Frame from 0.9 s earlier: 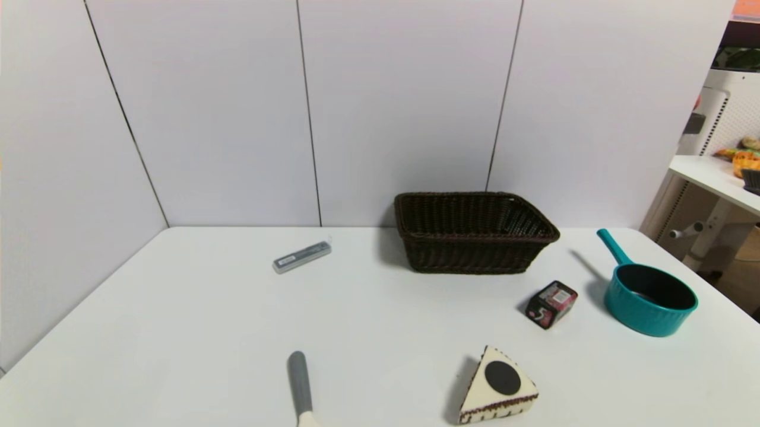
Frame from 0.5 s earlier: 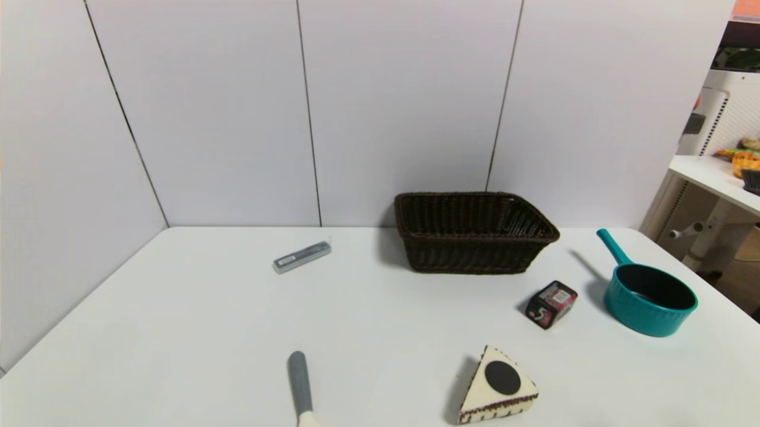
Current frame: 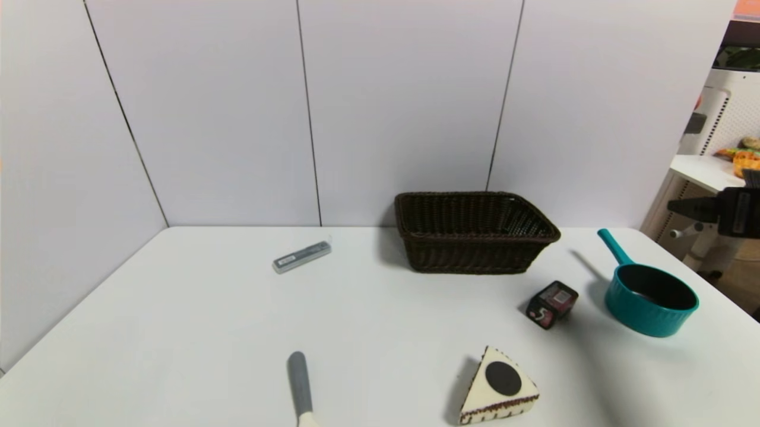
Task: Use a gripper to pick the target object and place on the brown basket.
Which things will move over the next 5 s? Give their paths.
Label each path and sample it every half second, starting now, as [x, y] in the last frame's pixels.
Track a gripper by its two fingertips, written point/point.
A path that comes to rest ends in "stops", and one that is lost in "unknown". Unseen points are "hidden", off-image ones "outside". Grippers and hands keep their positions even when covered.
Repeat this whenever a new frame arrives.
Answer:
teal saucepan: [648, 295] [648, 295] [648, 295] [648, 295] [648, 295] [655, 297] [656, 248] [608, 206] [544, 171] [502, 219] [485, 234]
black robot gripper: [667, 206]/[670, 203] [643, 230]/[647, 226] [655, 276]/[655, 268] [662, 294]/[652, 281] [670, 303]/[653, 289] [668, 300]/[660, 292] [662, 245]/[657, 240] [615, 200]/[611, 195] [552, 164]/[550, 159] [524, 174]/[533, 168] [533, 184]/[537, 181]

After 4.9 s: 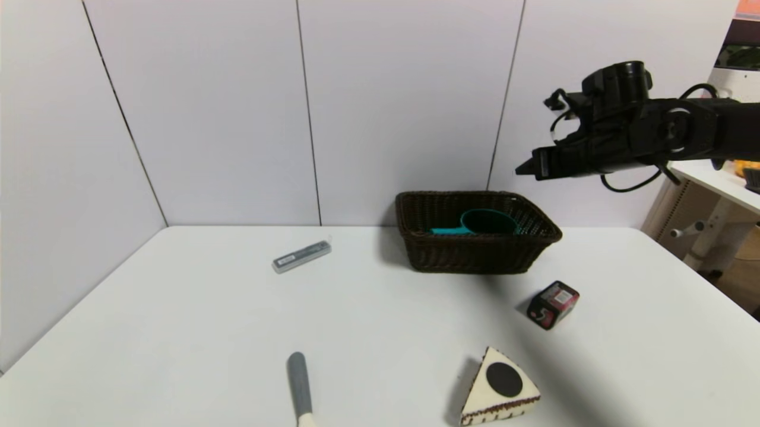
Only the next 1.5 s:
black robot gripper: [515, 172]/[519, 168] [582, 219]/[586, 214] outside outside

